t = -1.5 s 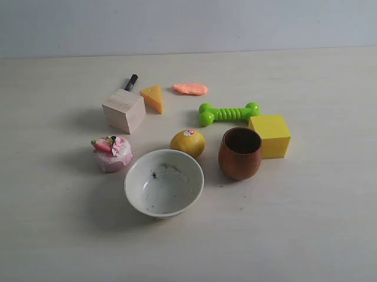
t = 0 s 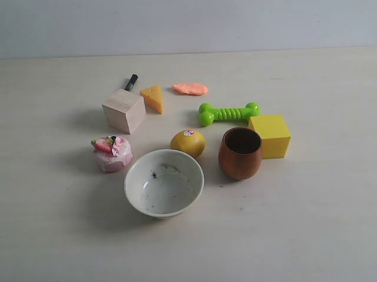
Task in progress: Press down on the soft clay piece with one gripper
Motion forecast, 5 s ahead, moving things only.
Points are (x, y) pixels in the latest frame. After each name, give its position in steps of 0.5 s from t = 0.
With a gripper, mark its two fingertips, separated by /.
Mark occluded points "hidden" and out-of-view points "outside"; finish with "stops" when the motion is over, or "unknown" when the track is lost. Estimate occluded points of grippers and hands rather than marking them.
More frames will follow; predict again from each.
robot's right gripper: outside outside outside outside outside (232, 24)/(232, 24) (212, 46)/(212, 46) (203, 71)/(203, 71) (221, 60)/(221, 60) (213, 65)/(213, 65) (202, 74)/(202, 74)

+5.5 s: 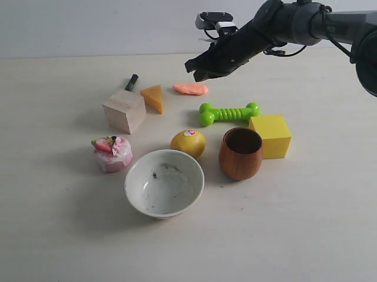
robot's right gripper: (197, 78)/(197, 78) (197, 85)/(198, 85) (194, 78)/(194, 78) (192, 79)/(192, 79) (192, 86)/(192, 86) (194, 88)/(194, 88) (194, 91)/(194, 91) (194, 93)/(194, 92) (194, 93)/(194, 93) (191, 93)/(194, 93) (190, 93)/(194, 93)

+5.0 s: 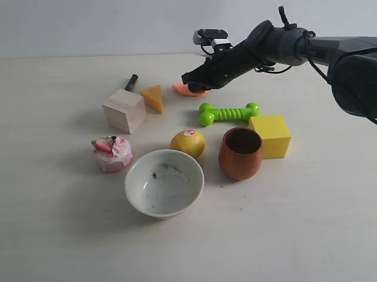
robot's right gripper: (190, 93)/(194, 93) (189, 92)/(192, 91) (184, 93)/(194, 91) (184, 92)/(193, 90) (186, 94)/(187, 94) (183, 92)/(190, 90) (182, 95)/(191, 94) (182, 95)/(191, 93) (181, 84)/(190, 82) (183, 85)/(191, 83) (185, 95)/(191, 94)

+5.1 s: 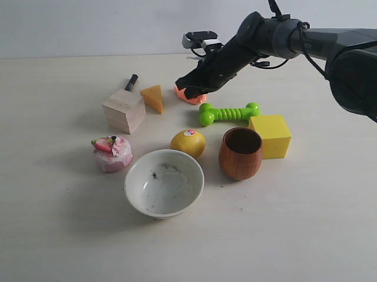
robot's right gripper: (187, 95)/(190, 94) (183, 95)/(193, 93) (179, 95)/(193, 93) (177, 93)/(195, 91) (181, 83)/(193, 81) (199, 88)/(199, 88) (235, 44)/(235, 44) (272, 20)/(273, 20) outside outside outside

